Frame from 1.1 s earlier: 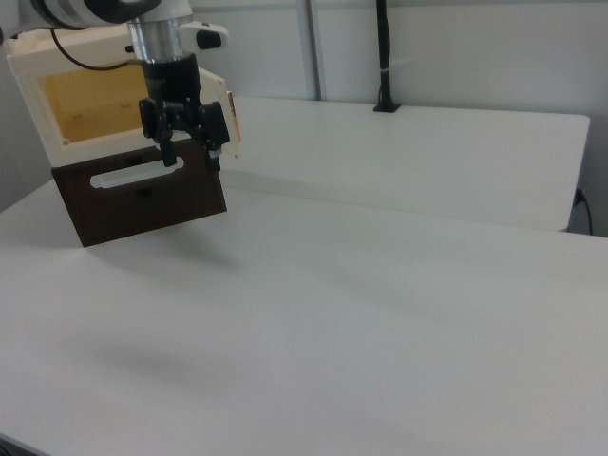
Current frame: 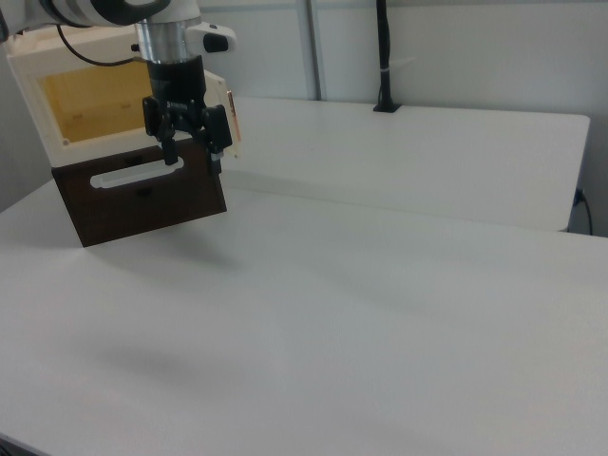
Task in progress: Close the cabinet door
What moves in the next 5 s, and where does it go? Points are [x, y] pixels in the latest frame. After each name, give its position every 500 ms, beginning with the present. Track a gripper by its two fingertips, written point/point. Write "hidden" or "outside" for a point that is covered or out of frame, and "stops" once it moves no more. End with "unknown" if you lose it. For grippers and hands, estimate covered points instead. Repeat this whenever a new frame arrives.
cream cabinet door: [204, 104] [204, 104] [204, 104] [204, 104] [204, 104] [198, 105] [177, 110] [155, 113] [128, 104] [114, 99] [114, 99]
gripper: [215, 174]/[175, 165] [207, 177]/[178, 170] [198, 164]/[193, 163] [223, 118]/[222, 117] [250, 85]/[249, 84] [247, 83]/[247, 82] [211, 105]/[211, 104] [160, 115]/[160, 114] [106, 133]/[106, 131] [98, 129]/[98, 127] [105, 125]/[103, 122]

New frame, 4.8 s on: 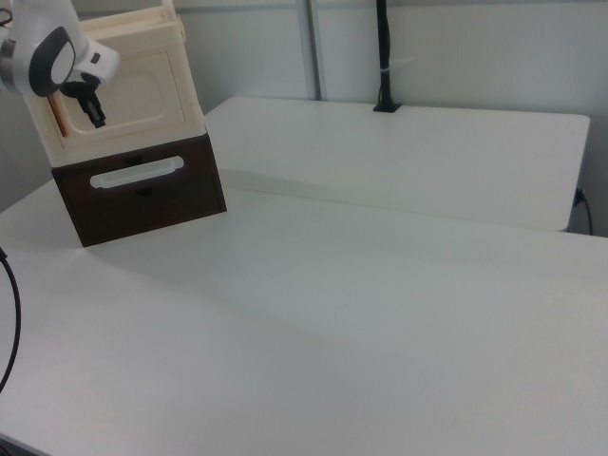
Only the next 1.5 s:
gripper: [100, 125]/[99, 122] [135, 150]/[128, 146] [185, 168]/[156, 158] [207, 179]/[173, 165]

